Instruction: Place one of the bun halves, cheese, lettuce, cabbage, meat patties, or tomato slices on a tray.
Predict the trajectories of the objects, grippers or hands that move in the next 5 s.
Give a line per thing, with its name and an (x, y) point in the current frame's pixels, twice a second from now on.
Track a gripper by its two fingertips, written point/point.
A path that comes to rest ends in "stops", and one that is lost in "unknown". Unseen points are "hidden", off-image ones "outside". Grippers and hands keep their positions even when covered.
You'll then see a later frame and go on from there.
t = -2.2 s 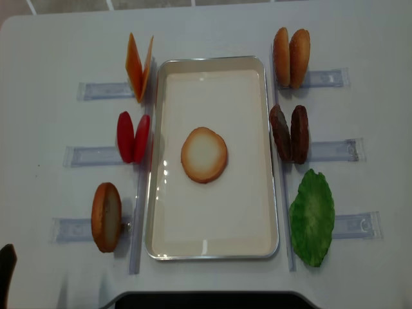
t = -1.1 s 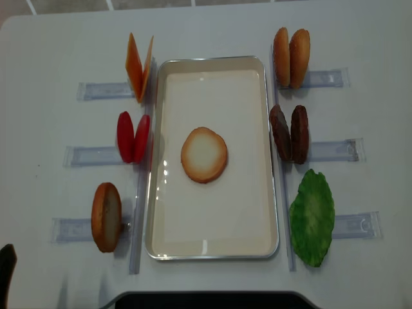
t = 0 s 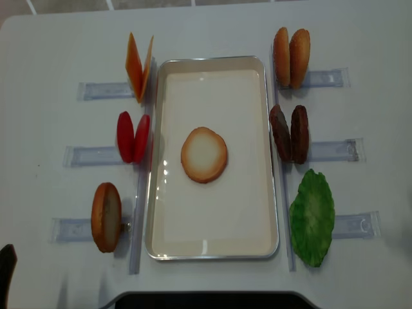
green lettuce leaf: (315, 218) (315, 218) (315, 218) (315, 218) (315, 218) (315, 218) (314, 218) (315, 218) (314, 194) (310, 151) (313, 139)
right black gripper: outside outside (359, 209)/(411, 217) (341, 202)/(384, 208) (319, 204)/(360, 207) (311, 206)/(348, 208) (310, 208)/(332, 208) (316, 206)/(323, 206) (317, 181)/(323, 180) (312, 138)/(318, 138) (313, 127)/(319, 126)

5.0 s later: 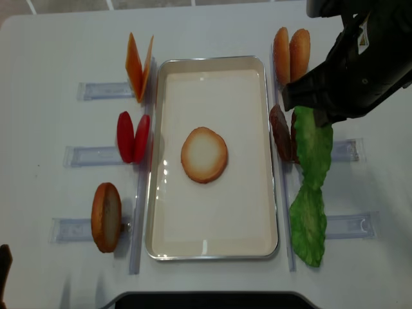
green lettuce leaf: (313, 139) (260, 117) (217, 105) (195, 113) (188, 130) (187, 138) (188, 143) (194, 155) stops
right black gripper: (313, 127)/(319, 126) (261, 103)/(267, 102) (218, 91)/(225, 91) (195, 101)/(201, 100) (187, 118)/(193, 118) (185, 126)/(192, 126) (187, 131)/(195, 130) (190, 135)/(220, 130) (210, 113)/(248, 105) (237, 93)/(283, 82) (323, 85)/(367, 72)

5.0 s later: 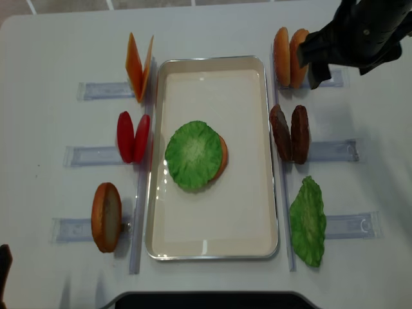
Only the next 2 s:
right black gripper: (313, 88)/(362, 74) (402, 62)/(411, 52) outside outside outside

